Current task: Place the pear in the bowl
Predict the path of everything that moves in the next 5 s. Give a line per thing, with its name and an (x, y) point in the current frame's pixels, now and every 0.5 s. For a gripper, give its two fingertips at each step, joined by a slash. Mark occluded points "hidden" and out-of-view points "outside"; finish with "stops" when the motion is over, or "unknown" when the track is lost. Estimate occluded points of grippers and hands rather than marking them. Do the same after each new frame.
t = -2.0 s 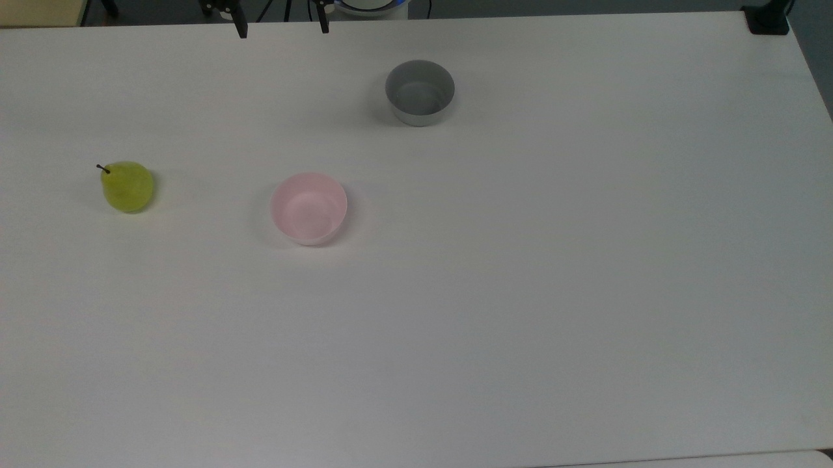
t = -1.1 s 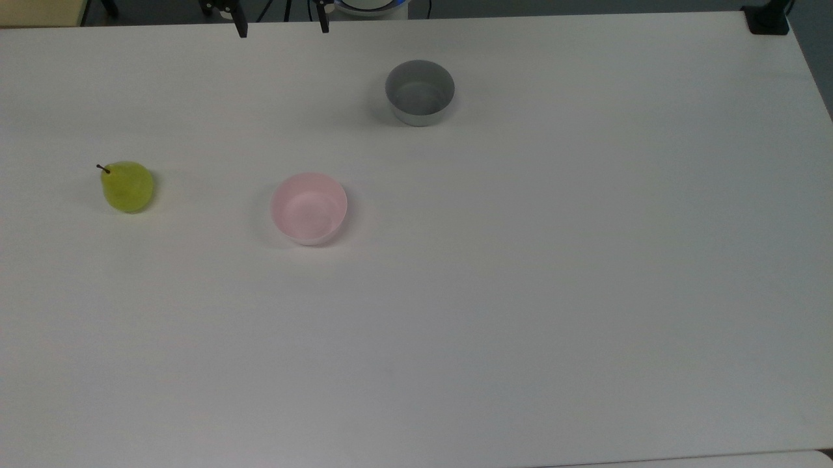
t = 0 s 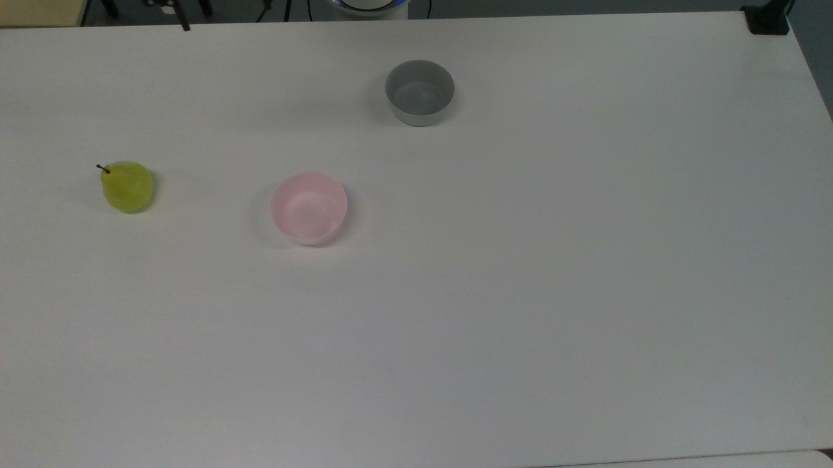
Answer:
green pear: (128, 187) (128, 187) (128, 187) (128, 187) (128, 187) (128, 187) (129, 187) (130, 187) (136, 154) (166, 102) (210, 59)
gripper: (186, 24)/(260, 6) (119, 17)/(195, 6) (56, 69)/(134, 61) (62, 128)/(133, 121) (77, 143)/(141, 139) (88, 165)/(149, 162) (98, 182)/(148, 179) (106, 185)/(143, 183) (111, 155)/(149, 151) (139, 102)/(180, 98) (182, 46)/(225, 38)

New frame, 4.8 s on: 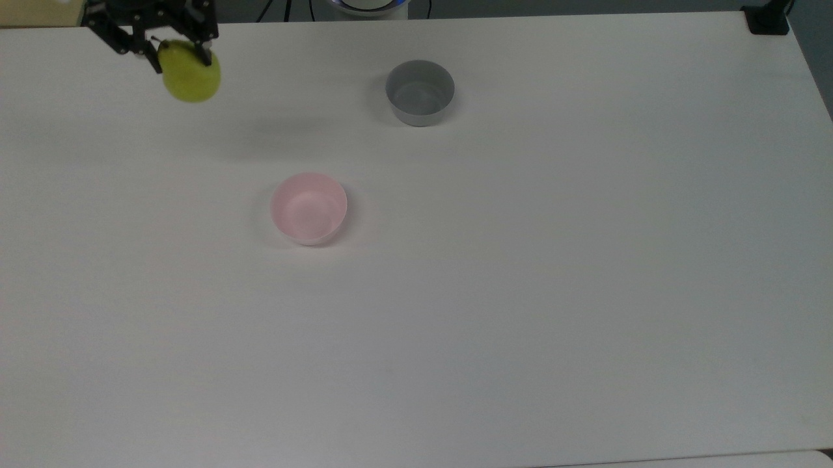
green pear: (190, 72) (242, 39) (247, 58) (260, 107) (275, 155) (295, 189) (309, 207) stops
gripper: (164, 66)/(206, 59) (215, 35)/(259, 25) (218, 55)/(263, 46) (231, 106)/(273, 99) (251, 150)/(290, 144) (273, 186)/(310, 179) (288, 204)/(323, 198) (291, 207)/(326, 201) (274, 204)/(333, 194) (254, 148)/(319, 136) (228, 56)/(299, 46)

